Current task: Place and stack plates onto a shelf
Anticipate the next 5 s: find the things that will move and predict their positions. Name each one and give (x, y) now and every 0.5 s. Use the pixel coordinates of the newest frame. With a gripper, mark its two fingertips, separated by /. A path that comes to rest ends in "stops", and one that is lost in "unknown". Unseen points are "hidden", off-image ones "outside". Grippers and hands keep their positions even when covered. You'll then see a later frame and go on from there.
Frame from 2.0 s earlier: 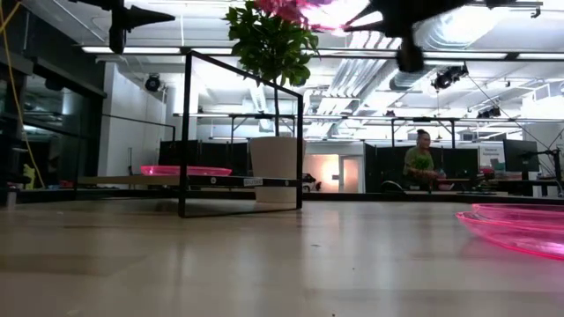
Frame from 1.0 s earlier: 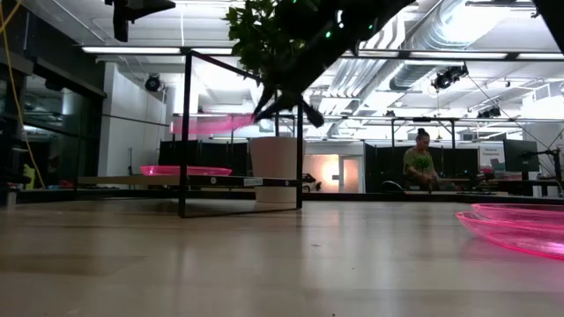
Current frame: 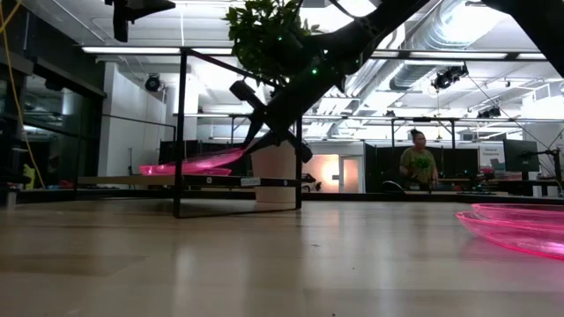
pink plate: (202, 162) (196, 165) (190, 168) (185, 170) stops
pink plate: (539, 216) (539, 216) (539, 216) (539, 216) (539, 216) (532, 216) (440, 211) (440, 211) (435, 211) (419, 196) (399, 157)
robot's right gripper: (242, 153)/(242, 154) (226, 136)/(238, 151) (296, 126)/(307, 136) (462, 128)/(478, 145) outside outside (435, 205)/(437, 206) (490, 173)/(504, 179) (453, 203)/(479, 218) (449, 220)/(455, 224) (441, 176)/(441, 176)

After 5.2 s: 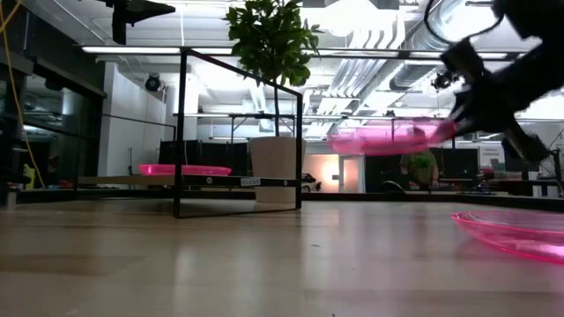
pink plate: (391, 138) (350, 44) (249, 70) (197, 117) (196, 140) (197, 166) (197, 166) (197, 166) (197, 166) (197, 166) (185, 169)
robot's left gripper: (176, 10)/outside (176, 1)/outside outside outside outside outside outside (204, 43)/(207, 37) (205, 131)/(205, 131) (204, 168)/(204, 168) (181, 165)/(181, 165)
robot's right gripper: (432, 142)/(432, 142) (387, 56)/(387, 56) (286, 74)/(286, 74) (236, 111)/(236, 111) (234, 131)/(234, 131) (224, 123)/(236, 133) (271, 112)/(282, 119) (352, 74)/(352, 74) (410, 65)/(410, 65) (409, 84)/(409, 84) (409, 85)/(409, 85)

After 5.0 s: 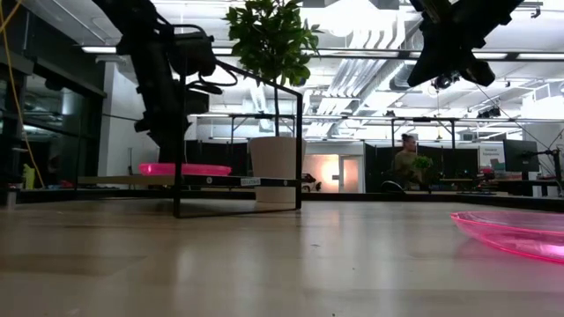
pink plate: (540, 236) (540, 236) (539, 236) (537, 237) (527, 240) (467, 33) (345, 1) (265, 74) (232, 109) (210, 136) (193, 154)
robot's left gripper: (181, 165)/(181, 165) (216, 63)/(216, 63) (203, 31)/(203, 31) (203, 33)/(203, 33) (203, 35)/(203, 35) (203, 33)/(203, 33) (208, 4)/(208, 3) outside outside stops
robot's right gripper: (409, 85)/(409, 85) (431, 81)/(431, 81) outside outside outside outside (365, 11)/(365, 11) (303, 78)/(303, 78) (245, 124)/(245, 124) (236, 143)/(236, 143) (225, 131)/(233, 139)

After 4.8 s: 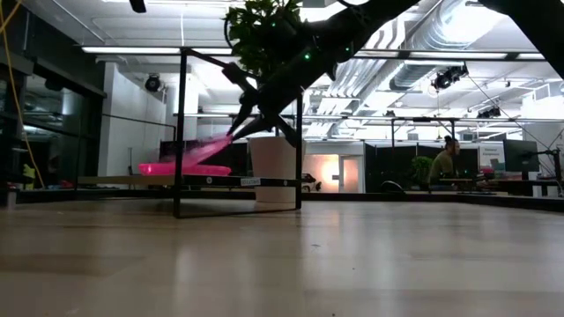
pink plate: (196, 152) (184, 168) stops
robot's right gripper: (229, 137)/(231, 139) (228, 133)/(241, 145) (282, 108)/(293, 116) (358, 50)/(364, 67) outside/(387, 3) outside outside outside (492, 246)/(492, 246) (418, 175)/(418, 175) (478, 159)/(478, 159)

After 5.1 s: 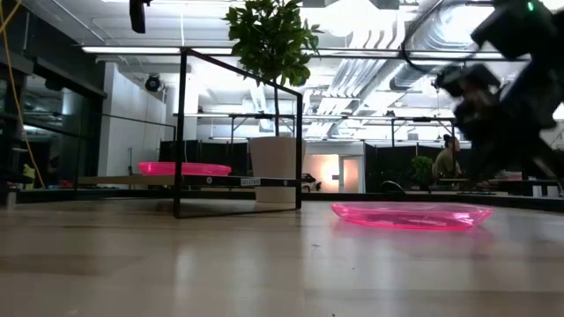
pink plate: (412, 216) (412, 216) (412, 216) (404, 209) (400, 149) (378, 32) (274, 30) (230, 107) (211, 146) (193, 156) (186, 157)
robot's right gripper: (470, 175)/(470, 176) (446, 187)/(469, 209) (423, 203)/(447, 222) (433, 222)/(436, 223) (440, 172)/(440, 172) (409, 56)/(409, 56) (307, 40)/(307, 40) (260, 105)/(260, 105) (250, 143)/(250, 143) (235, 156)/(236, 156) (222, 140)/(233, 153)

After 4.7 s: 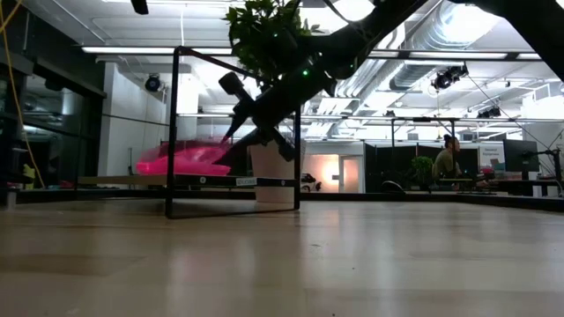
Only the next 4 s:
pink plate: (187, 153) (185, 159) (183, 165) stops
robot's left gripper: outside outside outside outside outside (140, 19)/(140, 19) (148, 66)/(148, 66) (147, 73)/(147, 73) (147, 73)/(147, 73)
robot's right gripper: (224, 144)/(228, 148) (230, 133)/(242, 145) (323, 111)/(332, 121) (369, 26)/(369, 28) outside outside outside outside (455, 29)/(455, 29)

